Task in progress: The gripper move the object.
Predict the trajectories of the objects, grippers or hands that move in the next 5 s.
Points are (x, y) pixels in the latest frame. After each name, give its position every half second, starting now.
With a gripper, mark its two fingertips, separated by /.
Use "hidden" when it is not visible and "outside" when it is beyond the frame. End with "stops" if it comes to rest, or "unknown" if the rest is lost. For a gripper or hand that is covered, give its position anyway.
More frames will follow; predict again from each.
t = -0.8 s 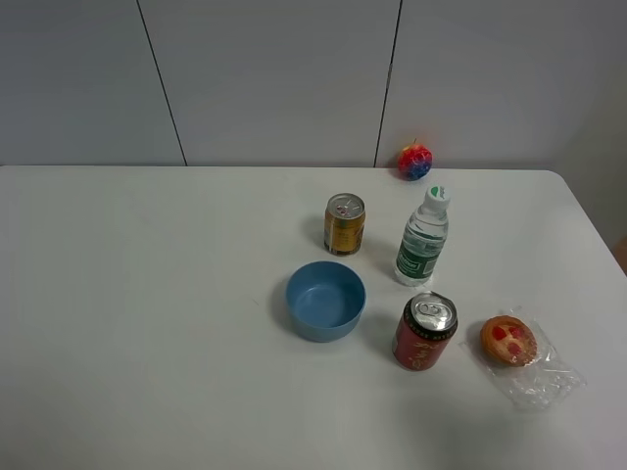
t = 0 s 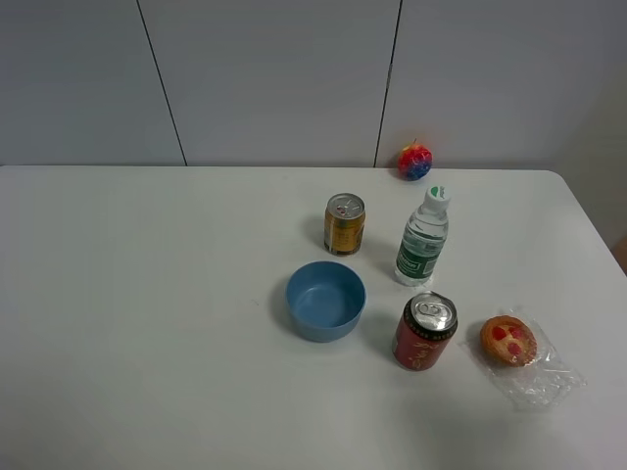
round pastry in clear plastic wrapper: (518, 352) (518, 352) (518, 352) (518, 352) (518, 352) (518, 352) (518, 352) (521, 356) (516, 279) (508, 182) (445, 179)
black robot gripper: outside outside (602, 295)/(625, 294) (579, 325)/(625, 321) (545, 352)/(613, 346) (509, 337)/(576, 328) (488, 344)/(553, 335) (485, 357)/(542, 347) (476, 284)/(539, 269) (464, 188)/(537, 167) (403, 187)/(473, 163)

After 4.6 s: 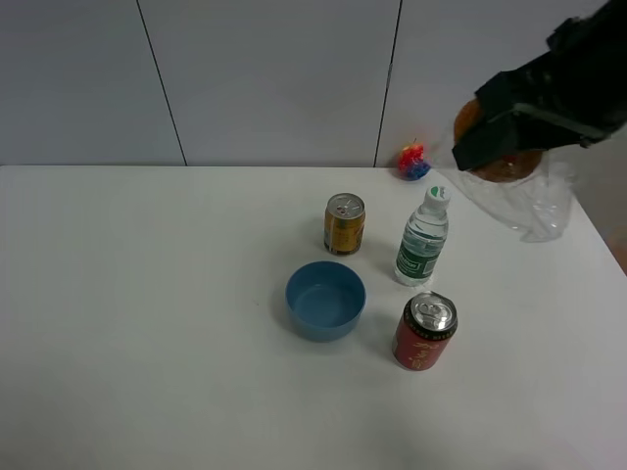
round pastry in clear plastic wrapper: (506, 163) (430, 183) (354, 202) (277, 222) (269, 227) stops
black robot gripper: (461, 168)/(537, 147) (388, 191)/(457, 167) (314, 214)/(376, 188) (241, 237)/(296, 209) (241, 150)/(311, 119) outside outside outside outside outside outside

